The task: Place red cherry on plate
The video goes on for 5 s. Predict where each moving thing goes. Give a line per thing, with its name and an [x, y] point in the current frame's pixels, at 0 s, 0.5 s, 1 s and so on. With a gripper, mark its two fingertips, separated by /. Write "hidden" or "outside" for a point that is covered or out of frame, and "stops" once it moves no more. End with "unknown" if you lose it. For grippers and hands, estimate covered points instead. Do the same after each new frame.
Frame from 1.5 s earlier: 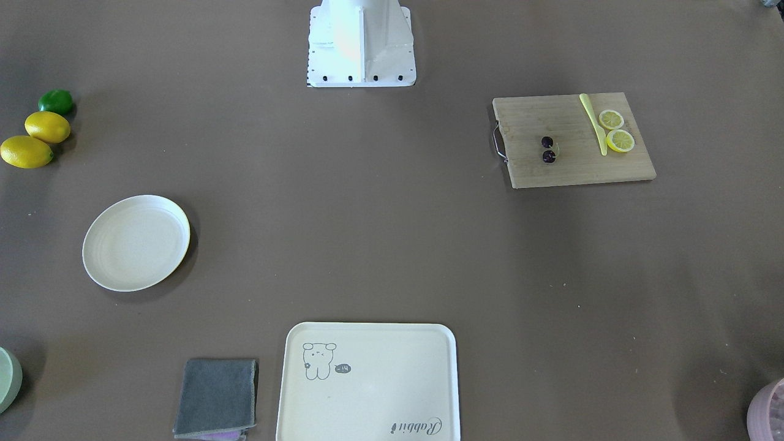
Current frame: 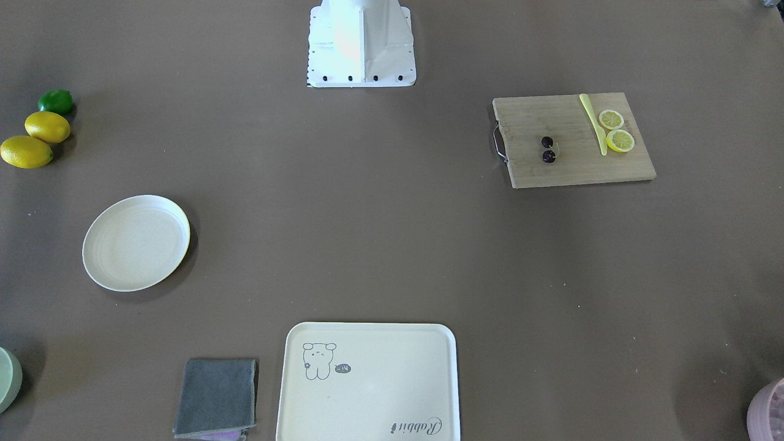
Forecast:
white round plate: [136, 243] [136, 243] [136, 243] [136, 243] [136, 243] [173, 237] [213, 231] [253, 224] [307, 211] [361, 197] [387, 190]
robot's left gripper: outside outside outside outside outside outside outside outside outside outside outside/[783, 146]
robot's right gripper: outside outside [17, 206]/outside [102, 232]/[60, 236] [106, 241]/[79, 243] [95, 240]/[89, 240] [105, 237]/[103, 237] [203, 220]/[201, 220] [317, 194]/[315, 194] [346, 176]/[340, 177] [337, 183]/[296, 184]

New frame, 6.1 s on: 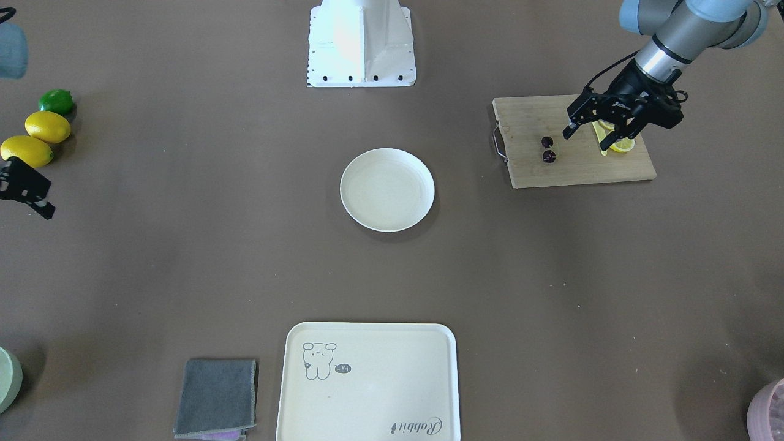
pair of dark red cherries: [548, 149] [548, 149] [547, 149] [545, 149] [544, 148] [492, 166] [456, 176] [423, 184] [390, 193] stops
robot's left gripper: [601, 149]/[566, 138] [580, 147]/[554, 140] [565, 151]/[551, 146] [561, 154]/[549, 150] [554, 152]/[553, 151] [510, 166]/[509, 165] [424, 196]/[423, 195] [393, 188]/[391, 188] [411, 184]/[380, 179] [508, 182]/[461, 181] [725, 183]/[665, 176]
robot's right gripper: [51, 215]/outside outside outside outside outside outside outside outside outside outside outside

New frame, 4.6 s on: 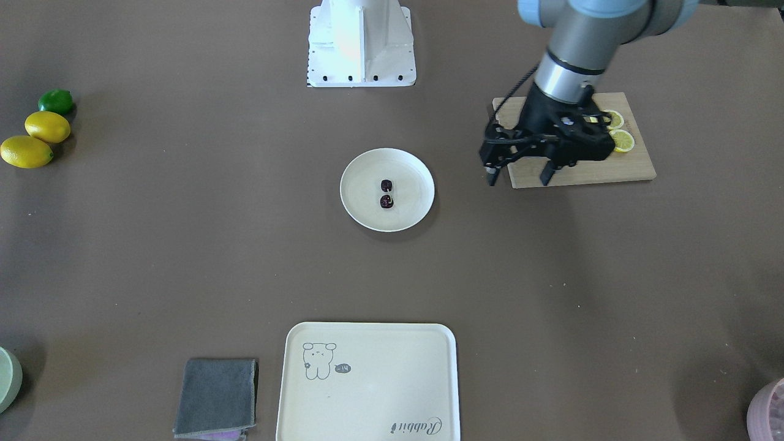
robot's left gripper: [543, 184]/[493, 183] [775, 178]/[713, 170] outside outside outside outside outside stops

